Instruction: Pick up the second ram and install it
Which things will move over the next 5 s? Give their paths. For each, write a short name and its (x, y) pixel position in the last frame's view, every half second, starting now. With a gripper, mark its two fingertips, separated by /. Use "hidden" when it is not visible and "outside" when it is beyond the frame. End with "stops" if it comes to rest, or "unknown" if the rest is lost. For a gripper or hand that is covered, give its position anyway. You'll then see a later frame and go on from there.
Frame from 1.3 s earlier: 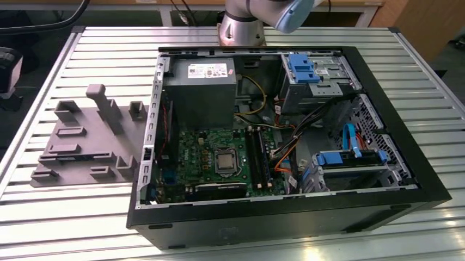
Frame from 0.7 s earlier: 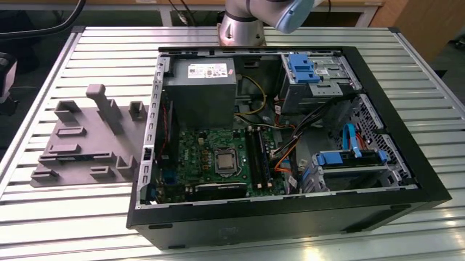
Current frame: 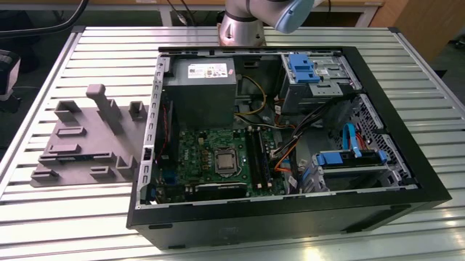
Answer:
gripper: (19, 114)/(19, 114) (19, 114)/(19, 114) (19, 114)/(19, 114) (21, 113)/(21, 113) (23, 110)/(22, 110) (23, 110)/(23, 110) (23, 110)/(23, 110) (24, 109)/(23, 109) (25, 107)/(24, 107) stops

